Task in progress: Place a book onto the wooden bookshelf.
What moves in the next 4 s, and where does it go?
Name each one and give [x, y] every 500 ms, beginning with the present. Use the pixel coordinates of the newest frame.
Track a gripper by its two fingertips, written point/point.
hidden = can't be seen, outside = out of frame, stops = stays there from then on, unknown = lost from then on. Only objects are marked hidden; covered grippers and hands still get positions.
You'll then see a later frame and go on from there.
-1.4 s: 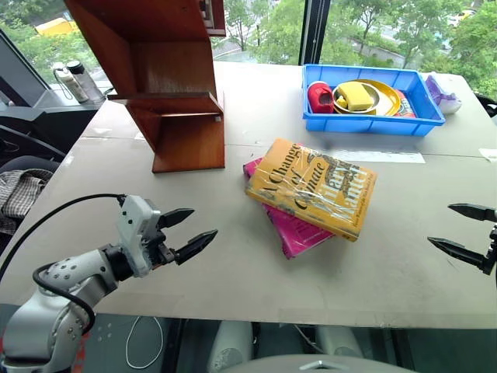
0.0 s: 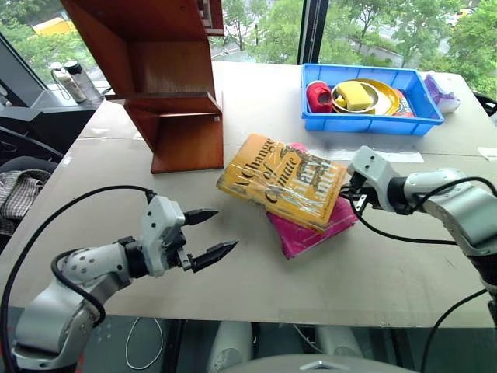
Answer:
yellow hardcover book: [283, 182] [276, 181] [276, 181] [276, 175] [304, 98] [210, 52] [164, 71] [158, 82] [158, 83]
left gripper: [220, 211]/[239, 240] [236, 204]/[243, 228] [259, 183]/[255, 206] [257, 174]/[255, 191] [279, 109]/[272, 110] [224, 47]/[219, 59] [189, 62]/[189, 79] [190, 70]/[189, 111] [235, 86]/[255, 125]
right gripper: [317, 185]/[315, 192] [355, 187]/[350, 213] [407, 190]/[397, 235] [411, 191]/[397, 237] [418, 165]/[399, 204] [420, 139]/[397, 176] [422, 116]/[396, 155] [422, 106]/[397, 147] [419, 104]/[397, 144]

